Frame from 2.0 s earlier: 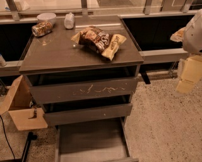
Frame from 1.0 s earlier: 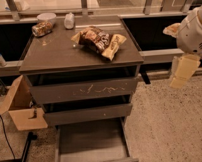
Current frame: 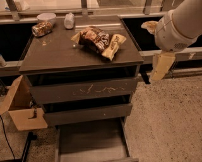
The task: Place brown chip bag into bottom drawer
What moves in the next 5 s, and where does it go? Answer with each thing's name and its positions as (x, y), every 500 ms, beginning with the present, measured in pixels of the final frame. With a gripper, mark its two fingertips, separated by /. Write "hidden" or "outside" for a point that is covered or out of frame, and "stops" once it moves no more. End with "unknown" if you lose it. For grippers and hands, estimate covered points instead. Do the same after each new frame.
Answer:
robot gripper: (142, 26)/(153, 81) (131, 24)/(144, 77) (127, 22)/(140, 74) (126, 22)/(139, 73) (124, 21)/(138, 72) (118, 19)/(136, 67) (111, 17)/(134, 62) (110, 17)/(133, 61) (107, 17)/(130, 59) (107, 16)/(128, 56) (104, 17)/(127, 54)

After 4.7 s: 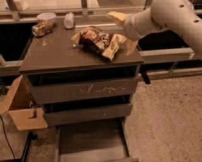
brown chip bag: (99, 41) (99, 41) (99, 41) (98, 41) (98, 41) (97, 41) (96, 41) (95, 40) (95, 34) (95, 27) (98, 21)
robot gripper: (106, 15)/(128, 55) (104, 18)/(127, 54) (102, 22)/(124, 53) (101, 27)/(122, 53) (100, 31)/(119, 53) (102, 34)/(116, 49) (104, 36)/(113, 46) (106, 36)/(111, 42) (106, 28)/(111, 34) (105, 19)/(111, 26) (109, 12)/(114, 19)

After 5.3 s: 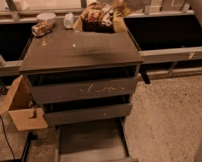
brown chip bag: (101, 18) (107, 23) (111, 26) (111, 26) (115, 32) (122, 46) (123, 61) (122, 69) (121, 76) (123, 84) (122, 96)
robot gripper: (113, 8)/(118, 15) (121, 11)/(126, 19) (125, 12)/(130, 21) (124, 12)/(131, 20) (128, 14)/(136, 22) (132, 26)/(140, 34) (133, 43)/(140, 51) (131, 52)/(138, 59) (129, 61)/(136, 68) (132, 68)/(139, 76) (132, 81)/(138, 89)

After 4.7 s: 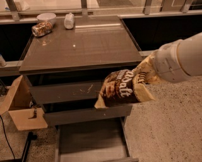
brown chip bag: (124, 88) (121, 100) (119, 109) (117, 116) (115, 119) (112, 119) (111, 123) (110, 127) (108, 132) (103, 135) (100, 137)
robot gripper: (133, 72)/(140, 80) (132, 86)/(138, 94) (129, 97)/(135, 104) (127, 105)/(133, 112) (125, 109)/(130, 116) (121, 111)/(126, 117) (119, 114)/(123, 121) (116, 119)/(121, 125) (114, 123)/(119, 128) (110, 127)/(114, 132) (106, 129)/(110, 134)

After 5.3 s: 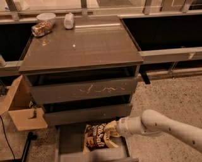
brown chip bag: (98, 137) (96, 136) (95, 138) (93, 139) (93, 139) (89, 140) (84, 142) (83, 144) (83, 144) stops
robot gripper: (104, 130)/(108, 134) (101, 130)/(106, 135) (99, 132)/(104, 136) (98, 134)/(102, 138) (97, 134)/(101, 137) (93, 134)/(97, 138) (88, 136)/(92, 140) (88, 137)/(91, 141) (89, 138)/(92, 141) (90, 139)/(94, 142) (91, 139)/(94, 141)

